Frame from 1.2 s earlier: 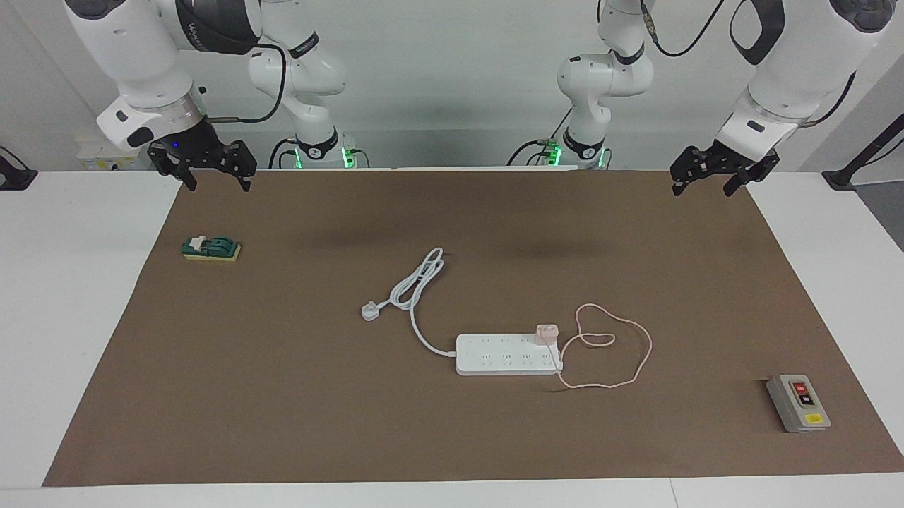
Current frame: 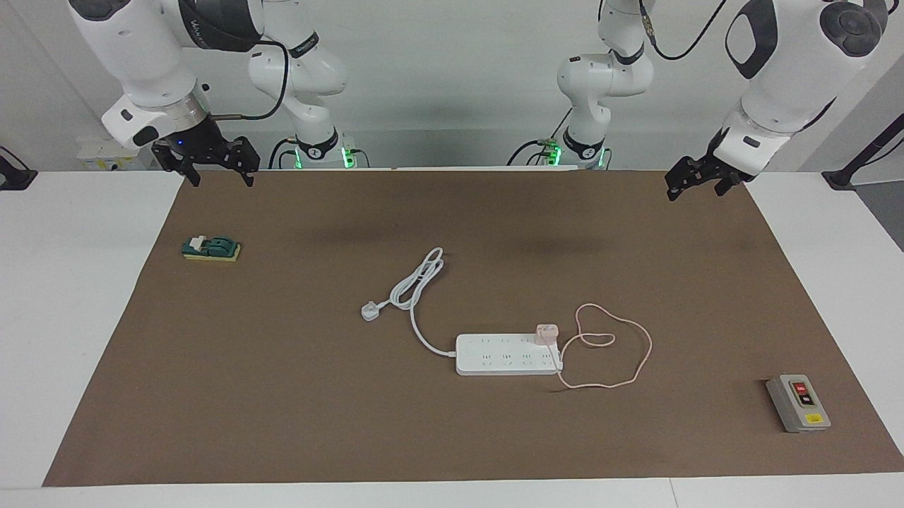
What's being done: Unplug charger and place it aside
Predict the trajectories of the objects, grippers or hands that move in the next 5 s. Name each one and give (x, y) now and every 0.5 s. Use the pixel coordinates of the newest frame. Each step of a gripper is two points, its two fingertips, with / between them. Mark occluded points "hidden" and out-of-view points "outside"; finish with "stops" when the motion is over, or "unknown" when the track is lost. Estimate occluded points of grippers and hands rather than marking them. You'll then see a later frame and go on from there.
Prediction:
robot's left gripper: (674, 196)/(718, 192) (665, 241)/(698, 221) (642, 305)/(656, 270) (614, 349)/(606, 309) (574, 350)/(563, 312) (565, 356)/(553, 320) (559, 353)/(550, 320) (551, 347)/(546, 330) stops
robot's right gripper: (199, 183)/(249, 183) (215, 190)/(264, 192) (284, 220)/(324, 230) (365, 247)/(394, 267) (429, 268)/(449, 295) (464, 298)/(476, 329) (478, 319)/(487, 354) (480, 331)/(489, 366) (478, 336)/(486, 372) stops

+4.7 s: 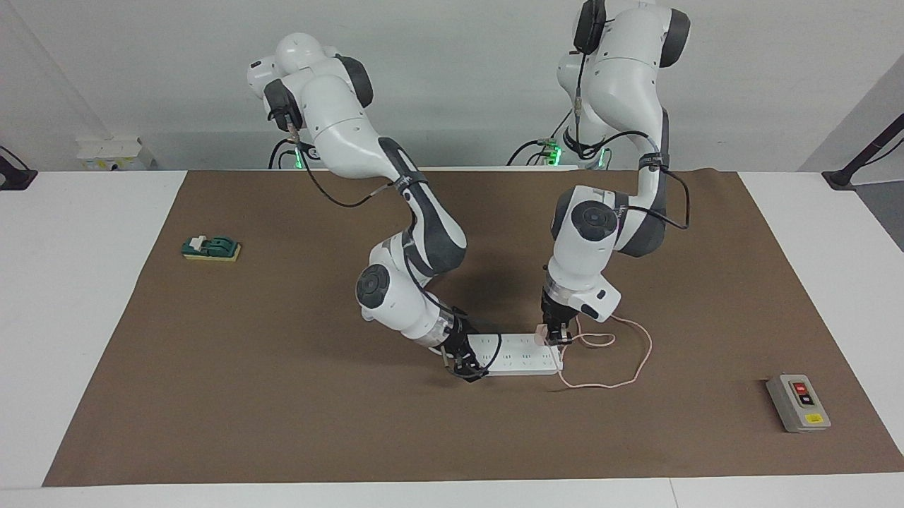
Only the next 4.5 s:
pink charger with cable: (547, 333) (551, 331) (639, 291) (744, 250) (734, 261) (710, 296) stops
robot's left gripper: (550, 344)/(547, 332) (557, 342)/(553, 330) (646, 301)/(642, 288) (753, 258)/(752, 247) (741, 268)/(742, 255) (740, 268)/(744, 236) (714, 226)/(741, 205) (687, 194)/(730, 185) (679, 195)/(723, 192) (677, 200)/(721, 197)
robot's right gripper: (477, 339)/(485, 373) (477, 339)/(485, 374) (477, 339)/(485, 374) (477, 333)/(487, 370) (440, 307)/(451, 345) (363, 267)/(384, 299) (280, 252)/(318, 268) (205, 236)/(260, 236) (176, 188)/(230, 186) (177, 182)/(230, 181)

